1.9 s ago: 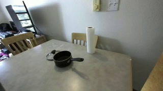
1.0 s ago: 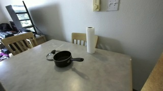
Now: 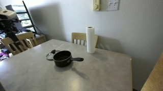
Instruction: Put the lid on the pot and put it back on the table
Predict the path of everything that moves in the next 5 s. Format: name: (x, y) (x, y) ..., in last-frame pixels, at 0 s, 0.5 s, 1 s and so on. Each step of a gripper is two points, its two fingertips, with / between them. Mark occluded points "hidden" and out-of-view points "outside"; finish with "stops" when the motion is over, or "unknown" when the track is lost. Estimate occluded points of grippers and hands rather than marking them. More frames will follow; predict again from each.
gripper: (19, 45)/(15, 39) (20, 45)/(16, 40) (29, 43)/(23, 39) (39, 44)/(33, 42) (44, 46)/(37, 45) (46, 46)/(41, 44) (52, 48)/(47, 46) (56, 49)/(50, 48) (57, 51)/(50, 51) (56, 52)/(49, 51) (55, 53)/(52, 53)

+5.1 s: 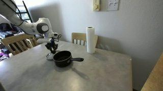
glass lid with black knob: (53, 55) (54, 50) (55, 50) (55, 52) (56, 53) (59, 52) (62, 52) (61, 53) (61, 53) (58, 55) (58, 56)
black saucepan: (64, 59) (64, 59) (64, 59) (64, 59) (64, 59) (64, 59) (64, 59) (64, 59) (64, 59) (61, 59) (59, 60)
gripper: (55, 53)/(52, 53) (56, 49)/(53, 49) (57, 43)/(54, 43) (58, 45)/(55, 44) (55, 52)/(53, 51) (59, 53)/(58, 52) (62, 50)/(61, 49) (61, 51)/(60, 49) (61, 52)/(60, 50) (58, 54)/(57, 52) (57, 54)/(56, 51)

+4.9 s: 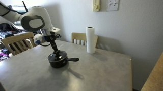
glass lid with black knob: (58, 56) (58, 56) (58, 56) (58, 56) (58, 56) (58, 56) (57, 54) (54, 48) (51, 46) (51, 51) (51, 53)
gripper: (57, 54)/(56, 51) (57, 52)/(55, 48) (56, 47)/(53, 44) (56, 49)/(54, 45) (57, 57)/(56, 52) (58, 55)/(57, 53) (58, 54)/(57, 52) (56, 45)/(55, 44) (51, 44)/(50, 43) (52, 52)/(50, 51) (53, 52)/(51, 51)

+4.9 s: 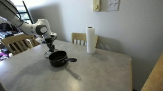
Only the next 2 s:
gripper: (53, 52)/(51, 51) (53, 51)/(51, 49) (52, 42)/(48, 40) (50, 37)/(46, 35) (50, 37)/(46, 35)

